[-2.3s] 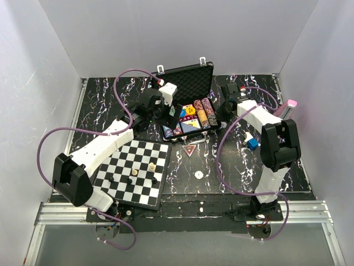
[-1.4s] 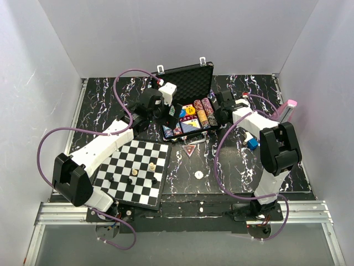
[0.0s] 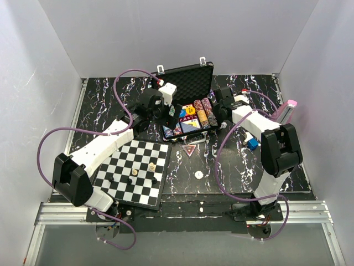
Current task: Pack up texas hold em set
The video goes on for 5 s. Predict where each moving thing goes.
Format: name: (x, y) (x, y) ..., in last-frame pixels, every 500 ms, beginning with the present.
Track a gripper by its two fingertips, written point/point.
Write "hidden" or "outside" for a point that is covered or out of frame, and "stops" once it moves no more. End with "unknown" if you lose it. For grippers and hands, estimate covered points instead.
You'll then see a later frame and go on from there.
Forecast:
gray poker chip: (213, 120) (213, 120) hidden hidden (207, 116) stops
robot's right gripper: (216, 114)/(216, 114) (214, 115)/(214, 115) (212, 116)/(212, 116) (211, 115)/(212, 118) (209, 112)/(213, 118) (208, 109)/(213, 115) (208, 107)/(212, 112) (213, 110)/(216, 111) (210, 105)/(211, 105) (210, 109)/(210, 109) (210, 109)/(210, 109)

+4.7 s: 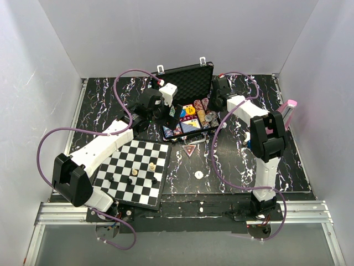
robot's left gripper: (160, 112)/(178, 121) (160, 112)/(178, 121) (160, 112)/(178, 121) (163, 115)/(180, 123) (189, 159)/(204, 169) (193, 169)/(203, 176) (195, 170)/(204, 176) (196, 170)/(202, 174) (201, 153)/(207, 158) (199, 151)/(205, 157) (200, 149)/(205, 155)
robot's right gripper: (210, 109)/(210, 109) (211, 110)/(211, 110) (208, 107)/(213, 109) (208, 102)/(218, 105) (225, 113)/(236, 115) (231, 115)/(242, 118) (230, 117)/(242, 120) (230, 117)/(242, 120) (226, 132)/(231, 135) (205, 142)/(208, 144) (201, 148)/(203, 149)

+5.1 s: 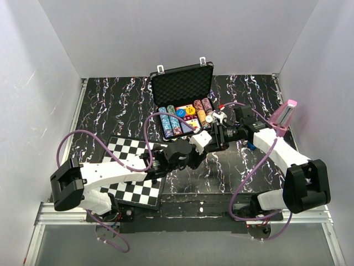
robot's left gripper: (200, 149)/(205, 155) (200, 149)/(205, 155) (184, 136)/(198, 151) (132, 117)/(152, 120) stops
robot's right gripper: (200, 150)/(203, 151) (200, 154)/(200, 154) (205, 138)/(205, 138) (190, 128)/(190, 128) (178, 131)/(178, 131) (178, 131)/(178, 131) (175, 129)/(175, 129) (194, 114)/(194, 114) (213, 119)/(213, 119) (215, 125)/(215, 125) (210, 127)/(210, 127)

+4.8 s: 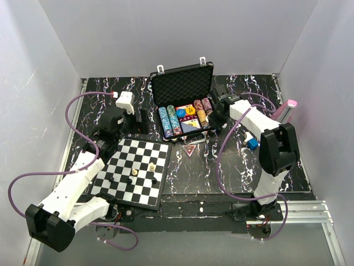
robot's right gripper: (212, 126)/(212, 126) (210, 128)/(210, 128) (210, 128)/(210, 128) (210, 127)/(210, 127) (209, 128)/(209, 128) (207, 129)/(207, 129) (206, 128)/(206, 130) (206, 128)/(206, 131) (205, 128)/(206, 131) (204, 125)/(205, 129) (211, 113)/(214, 117)

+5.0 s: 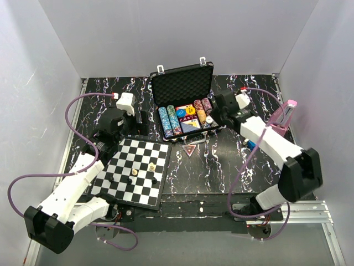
robot's left gripper: (129, 118)/(150, 121) (156, 134)/(174, 137) (144, 120)/(163, 123) stops
robot's right gripper: (212, 114)/(214, 117) (193, 137)/(204, 138) (183, 143)/(198, 142) (180, 147)/(196, 148) (182, 147)/(197, 148) (182, 146)/(197, 147) (183, 144)/(198, 145) (183, 145)/(197, 145) (182, 145)/(197, 146) (183, 145)/(196, 146) (185, 141)/(199, 141)

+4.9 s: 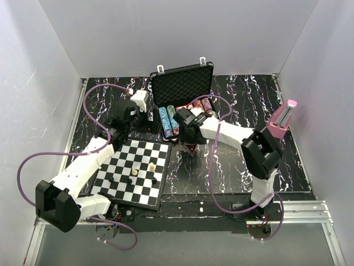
red triangular all-in marker: (192, 148) (197, 125) (192, 116) (191, 119) (189, 122) stops
robot's right gripper: (185, 143)/(199, 143) (190, 120)/(203, 119) (185, 112)/(198, 110) (184, 117)/(196, 114) (182, 119)/(194, 117) (181, 120)/(195, 117) (183, 113)/(198, 109) (224, 116)/(239, 117) (228, 117)/(237, 119) (221, 120)/(228, 121) (222, 123)/(228, 123)

